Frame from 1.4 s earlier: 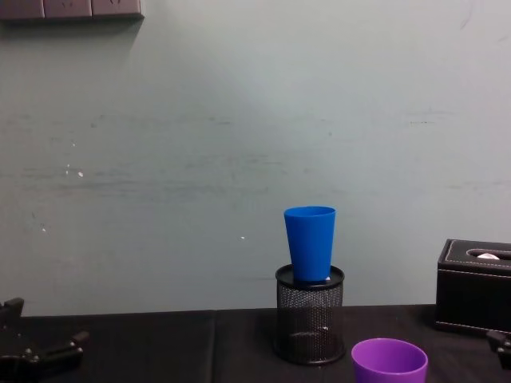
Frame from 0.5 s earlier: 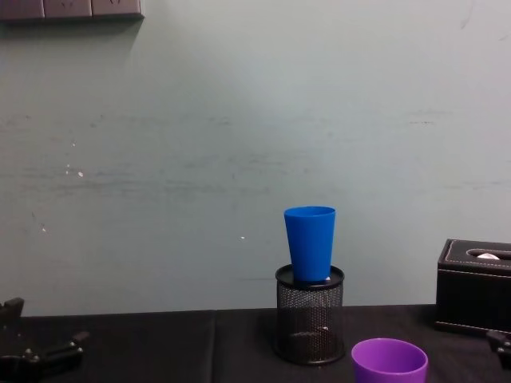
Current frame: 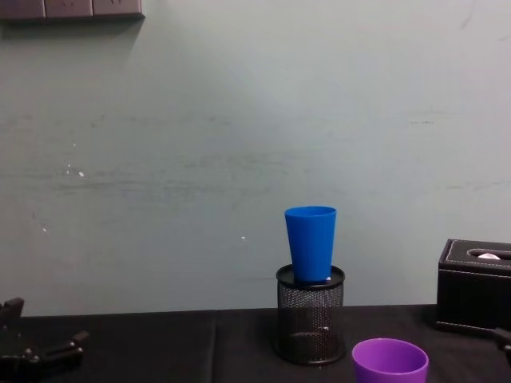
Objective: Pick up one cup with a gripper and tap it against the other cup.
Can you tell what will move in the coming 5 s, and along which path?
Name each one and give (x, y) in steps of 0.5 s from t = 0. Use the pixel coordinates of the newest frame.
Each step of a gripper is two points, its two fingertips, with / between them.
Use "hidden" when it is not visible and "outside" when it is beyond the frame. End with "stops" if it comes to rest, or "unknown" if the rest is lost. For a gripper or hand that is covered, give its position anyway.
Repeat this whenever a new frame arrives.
robot's right gripper: (501, 339)/outside outside outside outside/(482, 367) outside/(451, 367) outside/(431, 363) outside/(417, 356) outside/(405, 355) outside/(403, 354) (356, 381)/(396, 357) (357, 381)/(396, 357)

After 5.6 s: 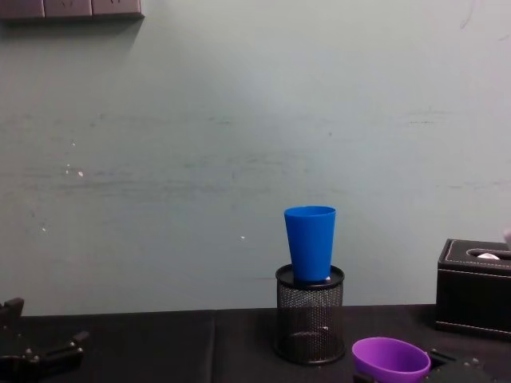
purple plastic cup: (390, 376) (391, 365) (401, 335) (404, 302) (381, 280) (359, 265) (348, 248) (348, 245) (347, 242) (343, 241) (337, 239)
robot's right gripper: (357, 381)/(396, 357) (359, 367)/(398, 342) (374, 317)/(414, 294) (375, 284)/(415, 268) (351, 264)/(390, 250) (331, 249)/(368, 235) (321, 235)/(358, 221) (322, 237)/(358, 222) (321, 230)/(357, 216) (316, 228)/(351, 214) (312, 226)/(346, 212)

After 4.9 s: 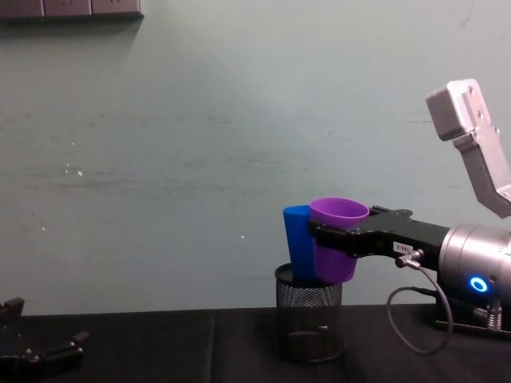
purple plastic cup: (337, 239) (336, 236) (338, 243) (349, 247) (361, 255) (366, 260) (367, 262) stops
robot's right gripper: (312, 226)/(346, 213) (312, 224)/(346, 210) (313, 229)/(348, 216) (324, 233)/(359, 219) (333, 240)/(369, 225) (342, 252)/(379, 237) stops

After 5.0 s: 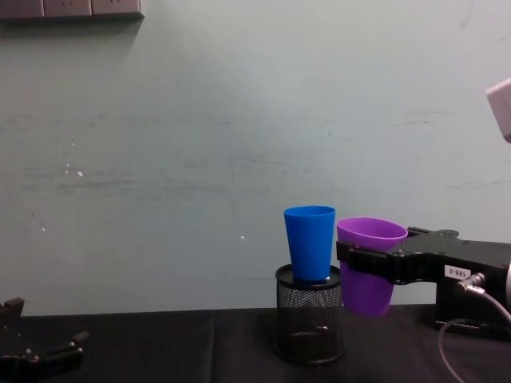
purple plastic cup: (369, 266) (369, 266) (369, 266) (369, 266) (369, 266) (369, 266) (369, 266) (372, 264) (386, 278) (403, 322) (394, 346)
robot's right gripper: (341, 250)/(378, 235) (341, 250)/(378, 235) (341, 250)/(378, 235) (341, 250)/(378, 235) (341, 250)/(378, 235) (341, 250)/(378, 235) (341, 250)/(378, 235) (341, 246)/(378, 232) (357, 262)/(394, 246) (373, 305)/(411, 289) (361, 336)/(398, 315)

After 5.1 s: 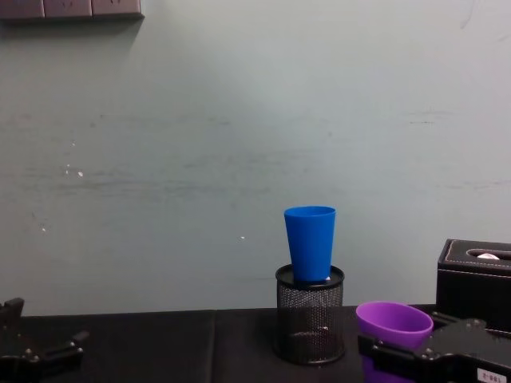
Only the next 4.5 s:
purple plastic cup: (392, 350) (390, 370) stops
robot's right gripper: (362, 342)/(399, 321) (358, 371)/(395, 347) (359, 376)/(395, 352) (354, 379)/(403, 348) (355, 371)/(405, 340) (353, 333)/(402, 307) (372, 314)/(424, 292) (428, 302)/(486, 285) (441, 327)/(500, 311) (437, 337)/(496, 320)

